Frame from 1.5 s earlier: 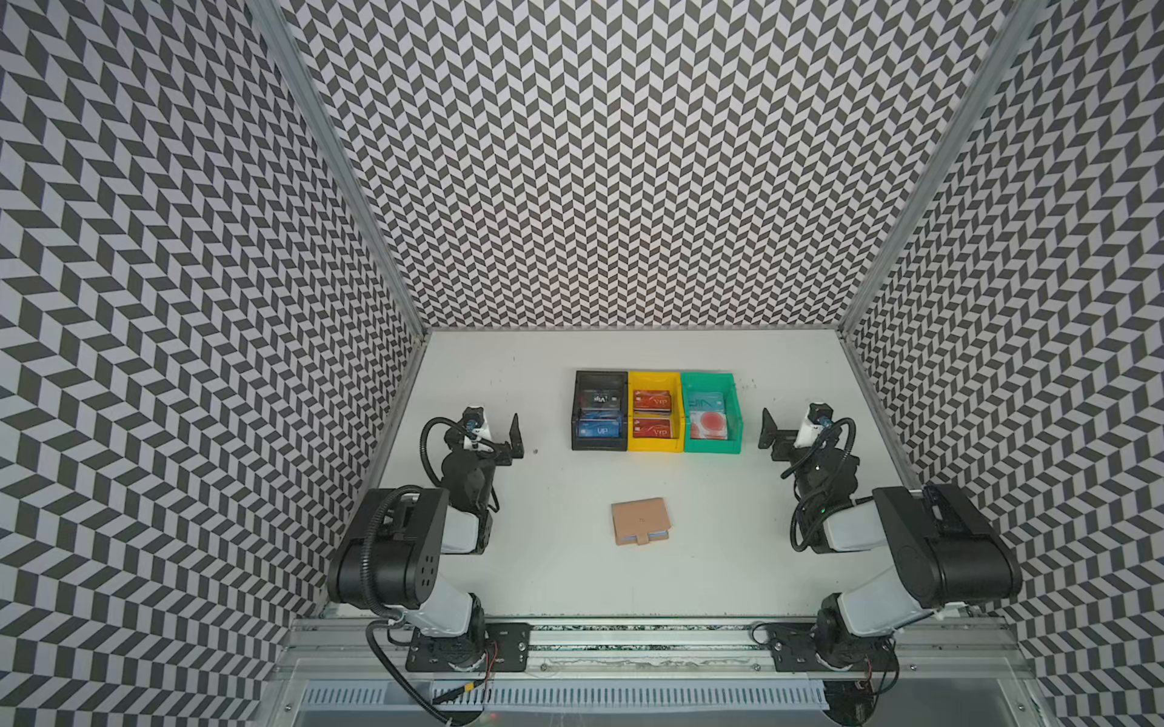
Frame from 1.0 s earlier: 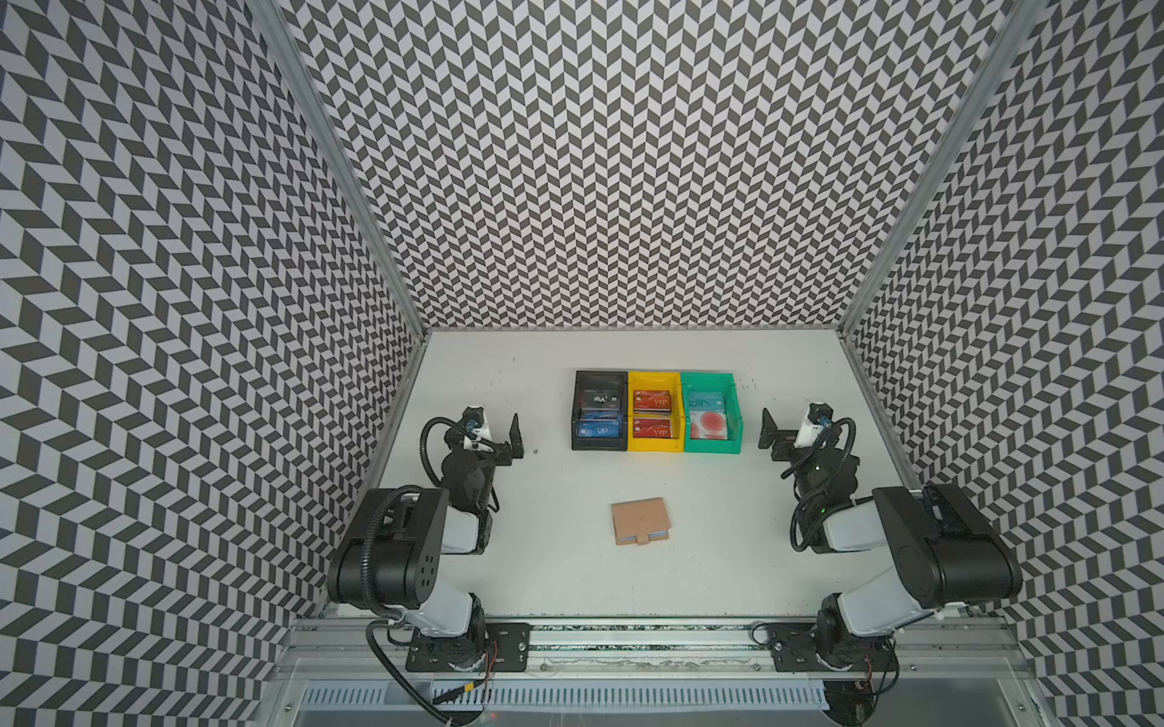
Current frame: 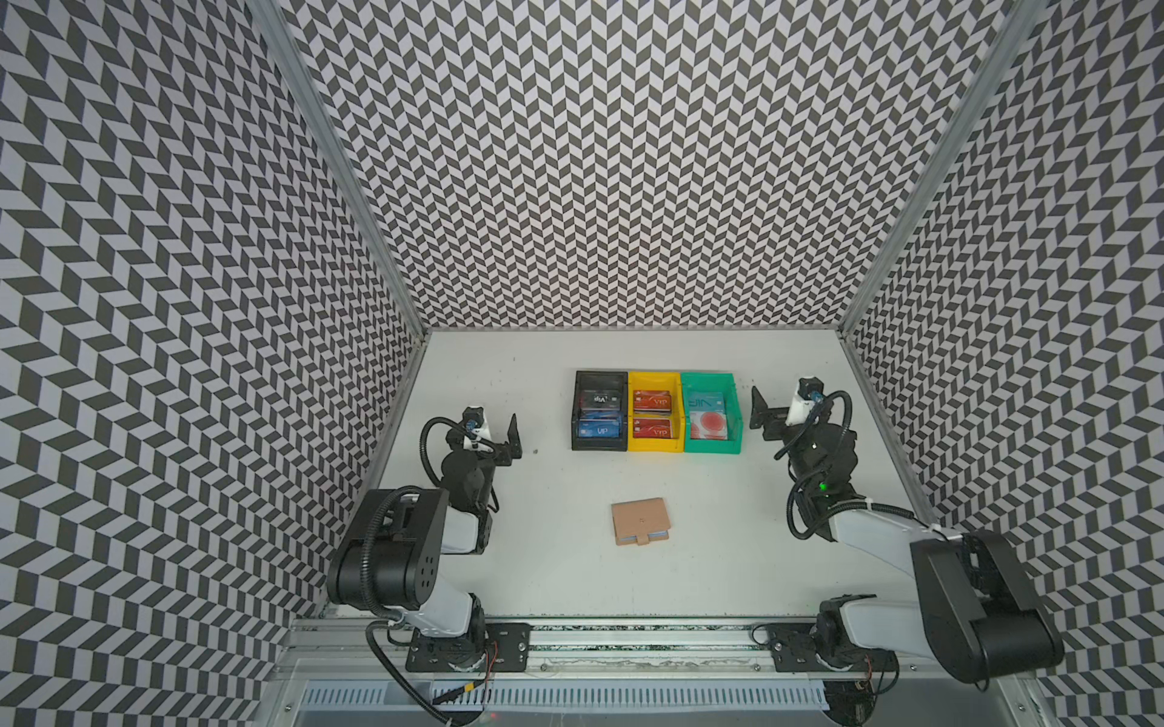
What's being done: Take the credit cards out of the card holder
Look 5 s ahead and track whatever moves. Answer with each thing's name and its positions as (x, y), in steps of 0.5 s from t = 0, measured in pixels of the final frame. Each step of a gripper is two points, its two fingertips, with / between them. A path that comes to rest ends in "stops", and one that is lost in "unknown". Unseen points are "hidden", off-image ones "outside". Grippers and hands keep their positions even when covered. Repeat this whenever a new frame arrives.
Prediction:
tan leather card holder: (640, 522) (640, 522) (640, 522) (640, 522) (640, 522) (639, 522) (636, 522) (629, 520) (620, 516) (616, 514) (610, 517)
robot's left gripper: (470, 415)/(512, 415) (501, 387)/(540, 389) (526, 430)/(560, 427) (531, 445)/(560, 436) (527, 453)/(556, 440) (521, 450)/(554, 436) (519, 450)/(552, 437) (518, 450)/(552, 437) (517, 455)/(550, 443) stops
robot's right gripper: (753, 389)/(800, 385) (678, 428)/(709, 412) (670, 493)/(694, 486) (665, 524)/(684, 519) (655, 527)/(670, 522) (653, 530)/(666, 525) (650, 527)/(660, 524) (646, 523)/(653, 521) (638, 508)/(643, 507) (628, 496)/(636, 494) (614, 501)/(622, 498)

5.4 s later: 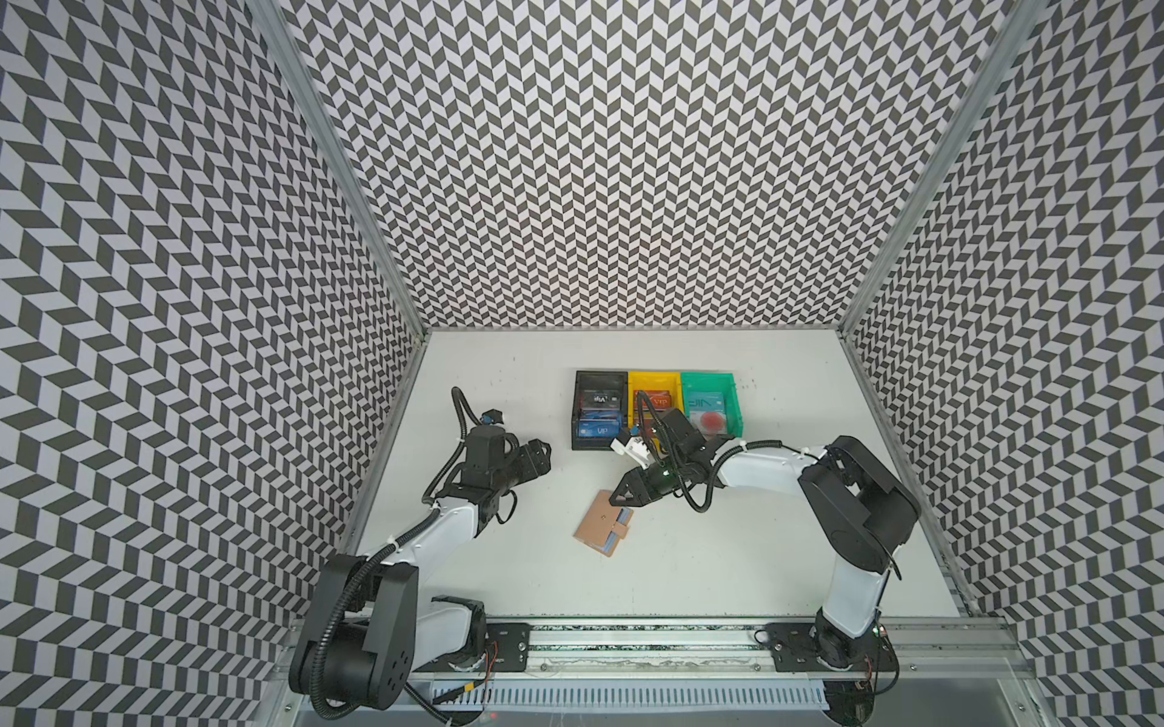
tan leather card holder: (604, 522) (600, 525) (594, 502) (592, 493) (591, 498) (591, 498) (591, 498) (587, 495) (577, 484) stops
blue credit card: (606, 523) hidden hidden (595, 498) hidden hidden (591, 498) (587, 495) (578, 487) stops
robot's left gripper: (519, 458)/(549, 447) (518, 459)/(548, 448) (518, 459)/(548, 448) (527, 461)/(547, 453) (540, 466)/(553, 462) (544, 475)/(556, 470) (549, 472)/(562, 467) (551, 476)/(568, 469) (555, 479)/(572, 472) (547, 487)/(565, 479) (541, 490)/(559, 482)
robot's right gripper: (610, 503)/(618, 500) (614, 506)/(616, 505) (607, 483)/(608, 482) (602, 471)/(607, 469) (609, 495)/(619, 492) (601, 489)/(610, 485) (582, 478)/(590, 476) (570, 478)/(578, 476) stops

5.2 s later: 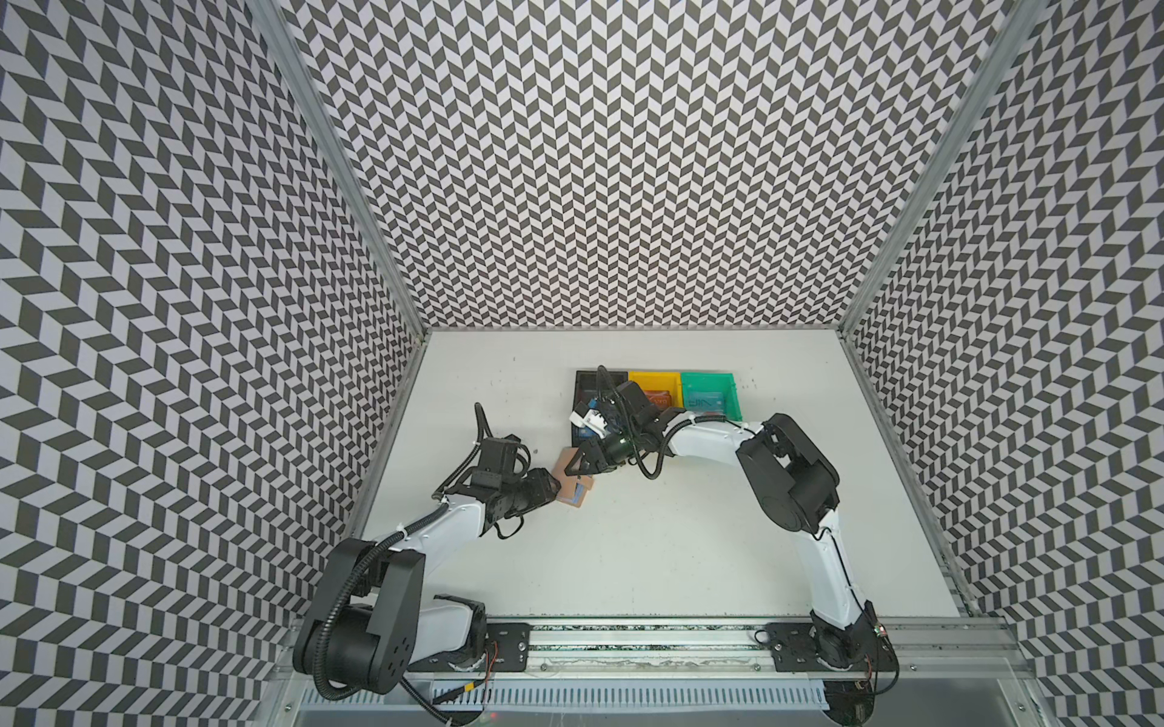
robot's left gripper: (542, 494)/(560, 485) (551, 494)/(568, 486) (528, 472)/(548, 463) (517, 470)/(537, 459) (515, 471)/(535, 458) (524, 474)/(543, 461) (524, 473)/(543, 460) (524, 472)/(543, 459) (526, 472)/(545, 460) (531, 468)/(549, 455) (539, 467)/(557, 453)
robot's right gripper: (566, 472)/(573, 471) (570, 468)/(574, 468) (572, 471)/(576, 471) (561, 481)/(568, 479) (544, 487)/(552, 482) (551, 488)/(557, 485) (572, 481)/(574, 480) (584, 487)/(592, 482) (578, 489)/(582, 486) (567, 501)/(572, 498) (568, 500)/(572, 497)

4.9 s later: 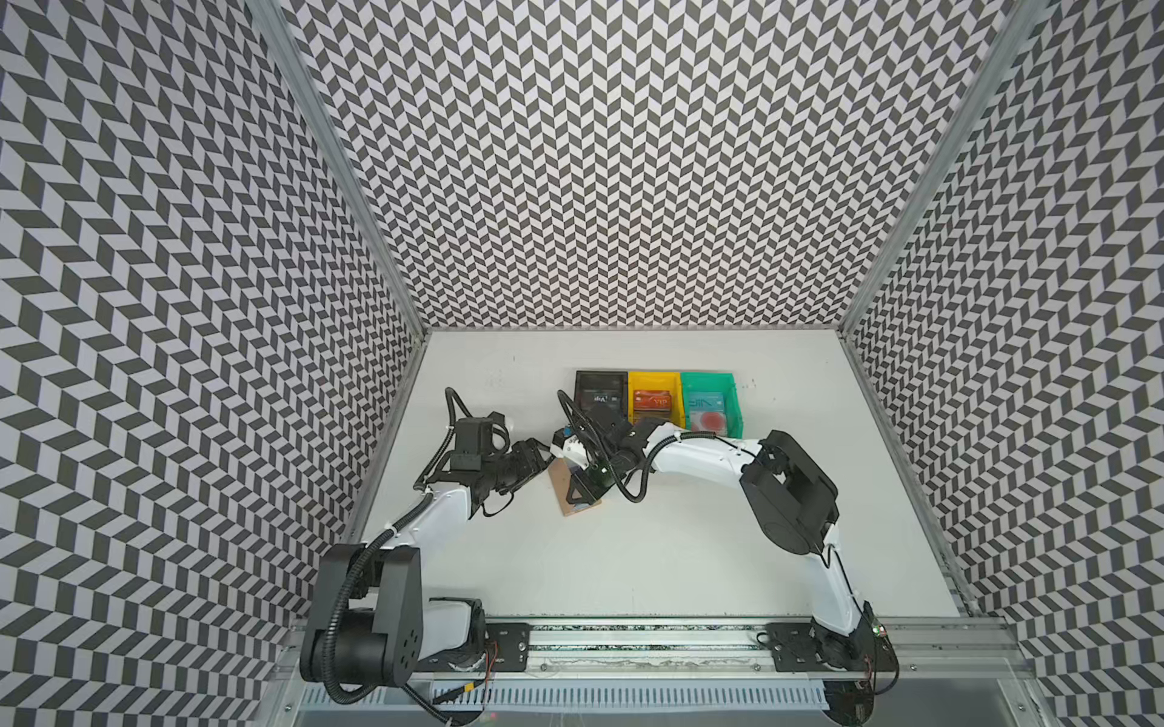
robot's left gripper: (537, 466)/(555, 452) (546, 471)/(564, 457) (554, 463)/(571, 450) (565, 459)/(575, 452) (569, 457)/(574, 454) (572, 454)/(572, 454) (563, 454)/(563, 454) (550, 463)/(551, 463) (544, 474)/(544, 474) stops
robot's right gripper: (568, 500)/(572, 497) (568, 501)/(572, 497) (571, 498)/(575, 494) (576, 497)/(579, 493) (572, 496)/(579, 490) (571, 497)/(577, 491) (572, 479)/(580, 470) (580, 483)/(583, 481) (574, 499)/(577, 497) (570, 510)/(572, 508) (568, 508)/(570, 506)

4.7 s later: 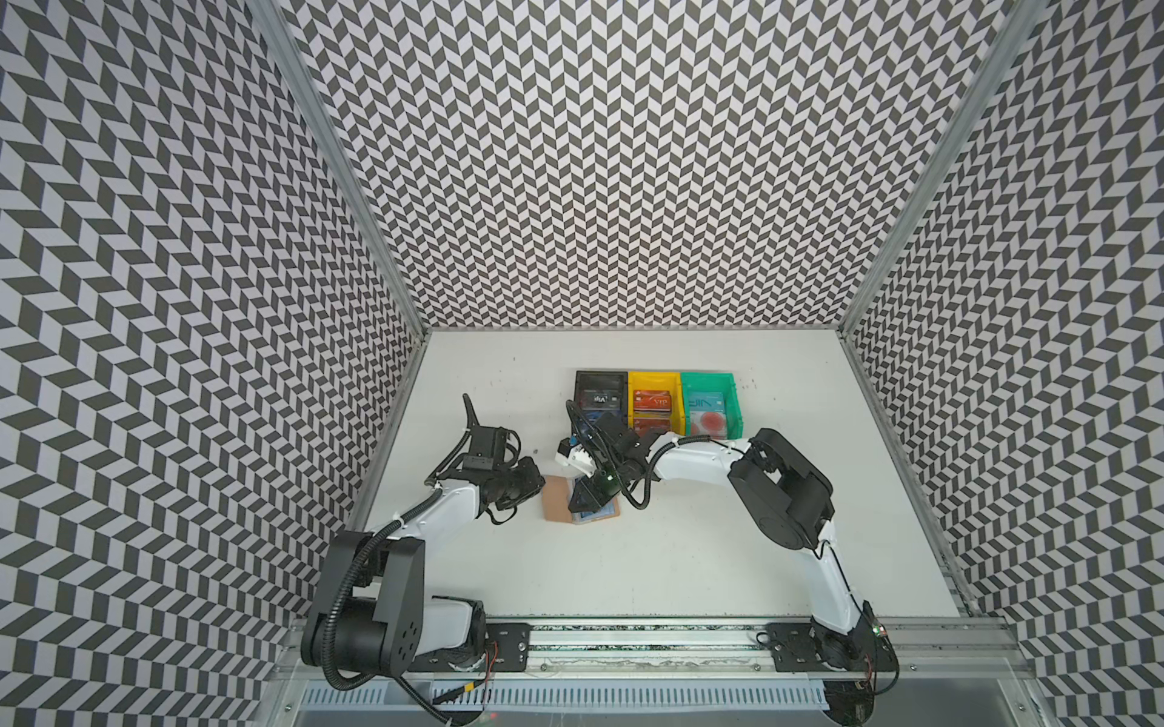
robot's left gripper: (540, 483)/(544, 481) (542, 482)/(542, 482) (537, 481)/(546, 476) (552, 475)/(552, 475) (557, 489)/(557, 489) (558, 488)/(558, 488) (565, 493)/(568, 490) stops
robot's right gripper: (570, 510)/(572, 508) (564, 505)/(566, 503) (564, 510)/(566, 508) (562, 506)/(565, 504) (577, 488)/(580, 486) (597, 496)/(599, 494) stops

